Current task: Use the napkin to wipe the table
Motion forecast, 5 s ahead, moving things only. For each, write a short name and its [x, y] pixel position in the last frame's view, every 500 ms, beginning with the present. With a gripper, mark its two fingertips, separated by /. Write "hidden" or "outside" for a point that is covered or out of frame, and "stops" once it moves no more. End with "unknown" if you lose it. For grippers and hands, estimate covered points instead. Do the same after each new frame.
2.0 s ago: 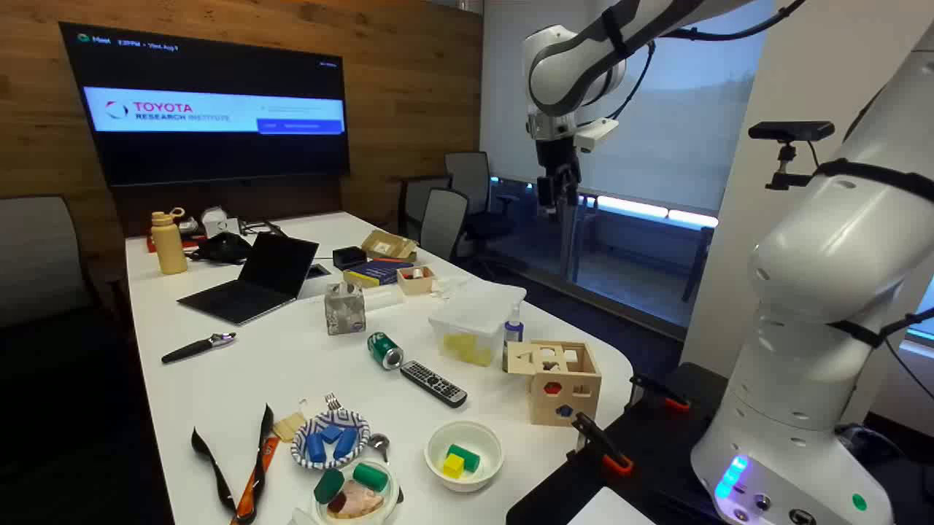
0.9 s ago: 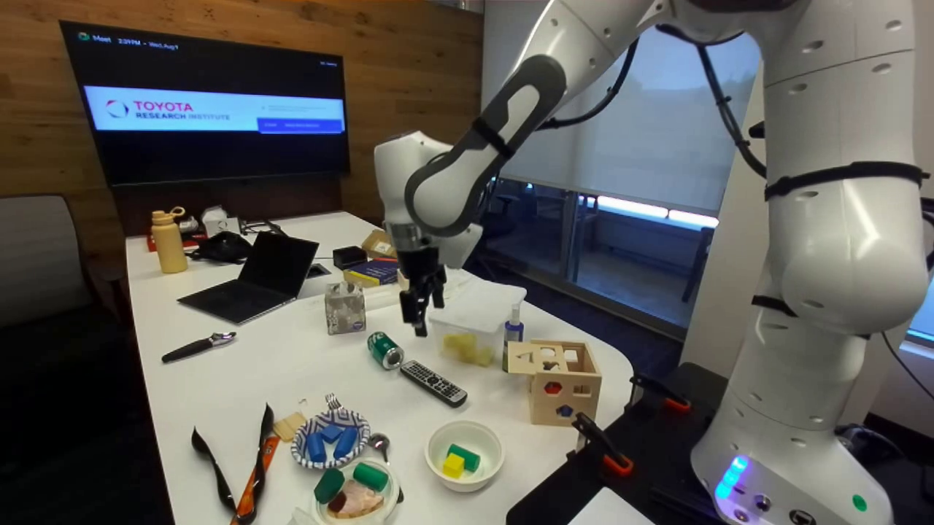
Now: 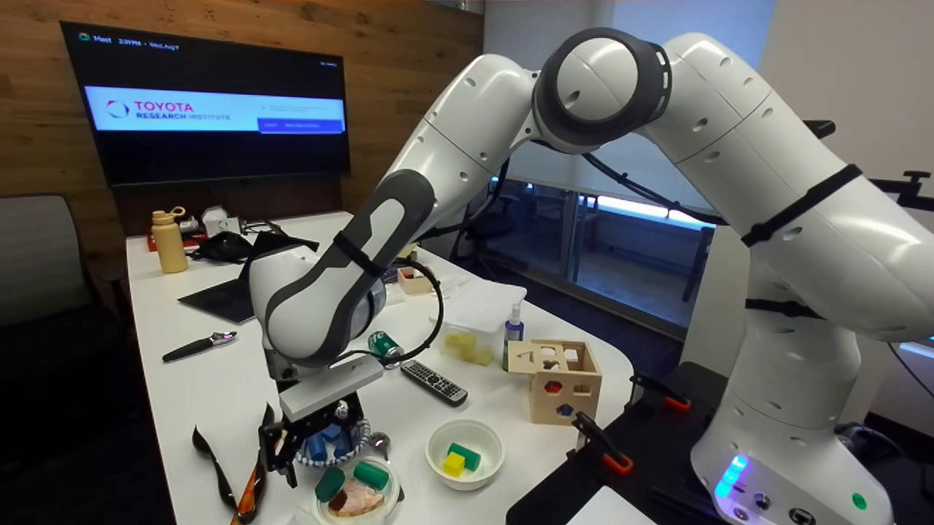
white paper napkin: [298, 521] [298, 521] [298, 521] hidden hidden [318, 506] [344, 429] [389, 382] [397, 372] [403, 387] [400, 413]
gripper: [345, 450]/[294, 482] [356, 469]/[299, 497] outside outside outside outside [364, 433]/[363, 433] [437, 343]/[437, 344] [437, 353]/[437, 353] [419, 377]/[419, 377] [422, 408]/[422, 408]

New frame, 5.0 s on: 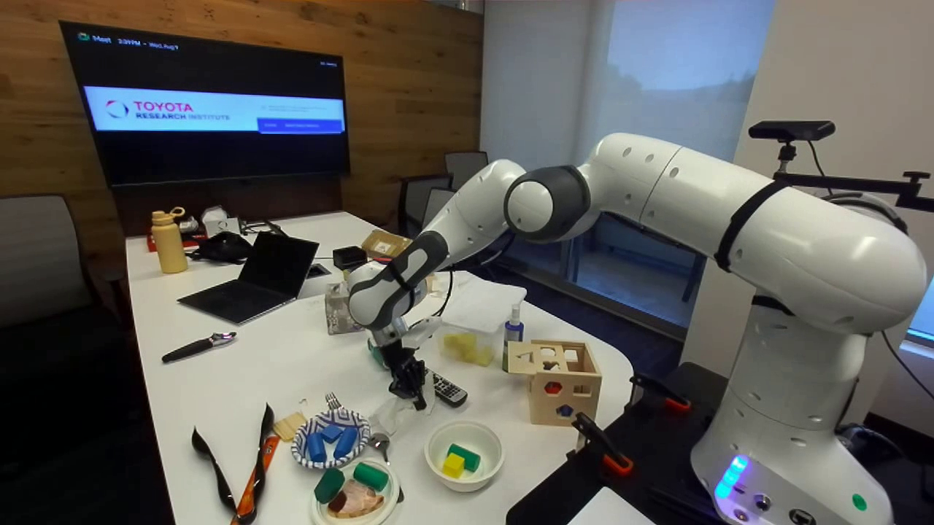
white paper napkin: [400, 413] [379, 397] [379, 397] [390, 403] [404, 416] [407, 419] [396, 404] [387, 394] [386, 397] [393, 406] [401, 404]
gripper: [422, 408]/[422, 408] [398, 390]/[398, 391] [392, 396]/[392, 396] [399, 403]/[399, 403] [428, 417]/[428, 417] [435, 416]/[435, 417] [416, 402]/[416, 402] [405, 385]/[404, 385] [400, 389]/[400, 389] [412, 406]/[412, 406] [422, 410]/[422, 410]

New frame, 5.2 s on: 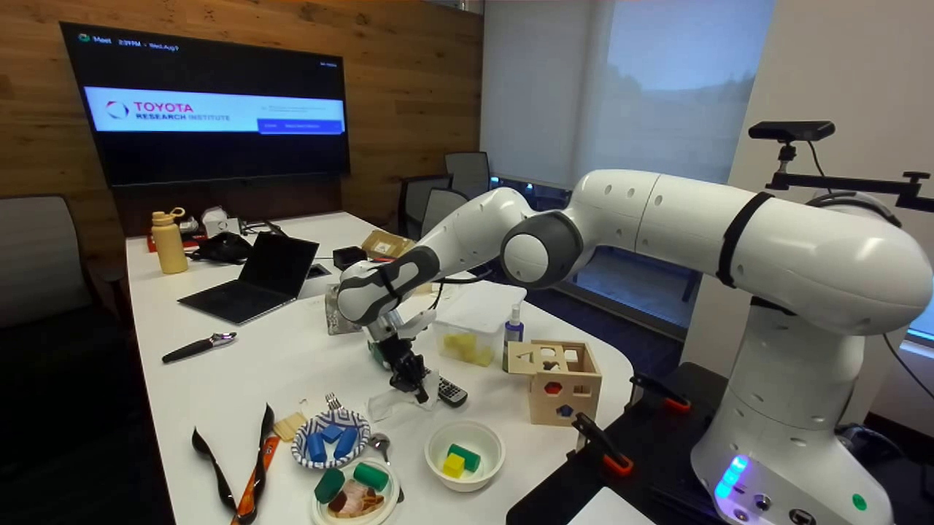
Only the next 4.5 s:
white paper napkin: [403, 401] [399, 388] [393, 389] [400, 396] [401, 403] [398, 401] [366, 397] [318, 416] [278, 453] [241, 489]
gripper: [424, 401]/[424, 401] [422, 385]/[422, 385] [416, 382]/[416, 382] [423, 387]/[423, 387] [425, 400]/[425, 400] [418, 399]/[418, 399] [383, 381]/[383, 381] [337, 404]/[337, 404] [284, 450]/[284, 451] [283, 456]/[280, 471]

